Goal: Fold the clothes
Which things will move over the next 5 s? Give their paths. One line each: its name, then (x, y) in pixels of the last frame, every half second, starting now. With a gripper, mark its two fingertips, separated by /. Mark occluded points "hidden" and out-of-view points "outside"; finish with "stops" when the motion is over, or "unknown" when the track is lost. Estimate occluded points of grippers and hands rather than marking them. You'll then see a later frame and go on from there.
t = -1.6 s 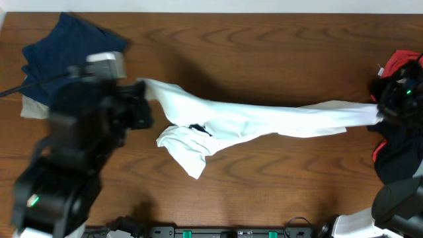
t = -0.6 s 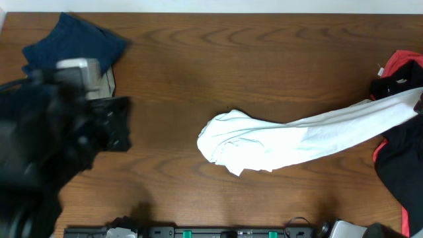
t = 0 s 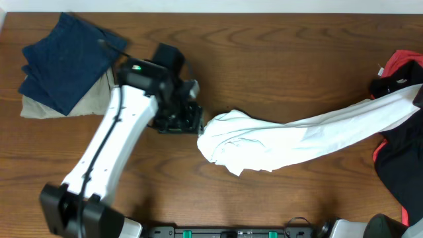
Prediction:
left gripper: (200, 123)/(200, 134) (211, 128)/(210, 142) (221, 134)/(220, 150) (234, 143)/(229, 159) (240, 147)/(234, 163) (242, 148)/(235, 163) (244, 148)/(236, 163) (242, 147)/(236, 158) (240, 145)/(235, 153) (237, 143)/(235, 147) (231, 137)/(229, 141)

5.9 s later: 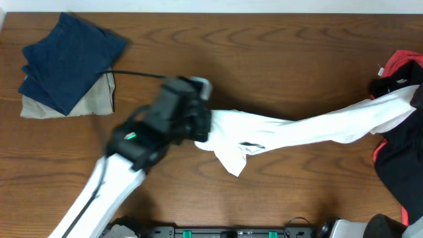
white Puma T-shirt: (299, 130) (277, 123) (256, 116) (238, 99) (271, 99) (264, 48) (223, 5) (249, 65) (252, 100) (251, 107) (251, 98)
left gripper: (206, 112)/(206, 116) (175, 91)/(175, 95) (144, 69)/(144, 73) (90, 49)/(91, 53) (131, 17)/(131, 22) outside outside (159, 107)/(157, 110) (160, 150)/(158, 153) (155, 161)/(153, 163) (151, 131)/(149, 134)
right gripper: (412, 100)/(412, 104) (410, 101)/(410, 105) (407, 102)/(407, 106) outside (421, 61)/(421, 65) outside outside (379, 111)/(379, 115) (365, 152)/(366, 156) (370, 161)/(371, 164) (373, 141)/(374, 145)

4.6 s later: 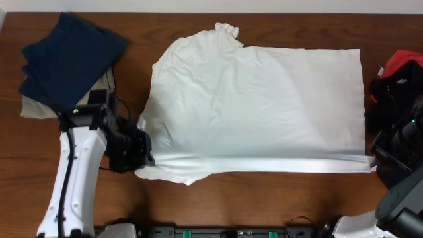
white Puma T-shirt: (251, 108) (251, 96) stops
left gripper: (153, 161)/(152, 163) (150, 123)/(149, 126) (158, 110)/(156, 113) (159, 91)/(164, 103) (159, 112)/(163, 128) (156, 119)/(160, 136) (154, 132)/(156, 136) (156, 134)/(158, 138) (156, 132)/(157, 136) (155, 132)/(156, 136) (153, 140)/(155, 144)
right gripper: (373, 160)/(373, 163) (373, 137)/(375, 140) (371, 124)/(372, 127) (367, 112)/(369, 126) (359, 134)/(367, 144) (352, 141)/(361, 151) (354, 142)/(357, 146) (355, 143)/(358, 146) (354, 142)/(356, 146) (352, 142)/(355, 145) (350, 145)/(353, 149)

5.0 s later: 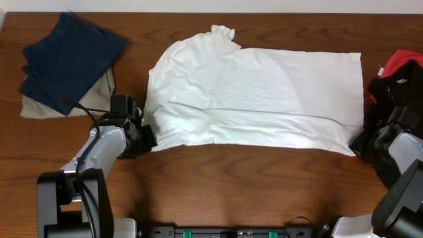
white Puma T-shirt: (250, 97) (246, 112) (247, 114) (247, 114) (247, 114) (247, 114) (247, 114) (249, 114) stops
left gripper: (153, 140)/(155, 144) (141, 150)/(142, 154) (139, 146)/(140, 152) (140, 135)/(145, 147) (148, 139)/(150, 147) (150, 141)/(151, 147) (150, 142)/(151, 146) (155, 141)/(156, 147) (160, 140)/(161, 147) (185, 143)/(185, 158) (200, 145)/(200, 162)
right gripper: (350, 145)/(353, 149) (351, 155)/(353, 159) (353, 159)/(357, 165) (352, 153)/(362, 167) (336, 159)/(348, 171) (338, 156)/(346, 165) (342, 153)/(345, 157) (348, 149)/(352, 156) (354, 145)/(360, 155) (347, 153)/(354, 163) (346, 155)/(353, 163)

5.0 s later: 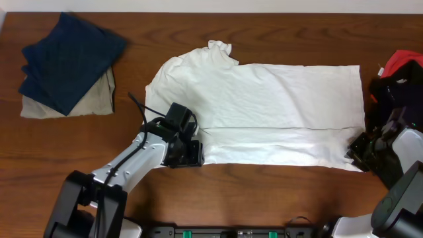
left gripper: (200, 145)/(200, 162) (198, 149)/(198, 156) (199, 142)/(199, 147) (202, 133)/(202, 137) (200, 129)/(200, 136) (197, 126)/(197, 136) (196, 129)/(196, 140) (196, 133)/(196, 144) stops
right gripper: (346, 155)/(353, 163) (346, 155)/(352, 163) (347, 156)/(352, 163) (347, 156)/(352, 163) (344, 153)/(350, 161) (340, 149)/(347, 157) (309, 144)/(315, 152) (274, 140)/(280, 148) (258, 143)/(264, 153) (259, 142)/(264, 151) (262, 140)/(264, 144)

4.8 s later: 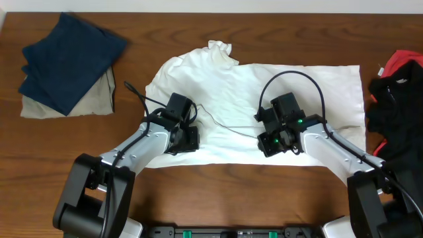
right gripper: (261, 144)/(263, 148) (262, 135)/(264, 139) (266, 136)/(269, 143) (270, 136)/(274, 148) (274, 131)/(277, 140) (279, 125)/(280, 131) (275, 135)/(280, 149) (282, 136)/(284, 141) (308, 123)/(308, 128) (310, 130)/(310, 141) (312, 129)/(312, 140)

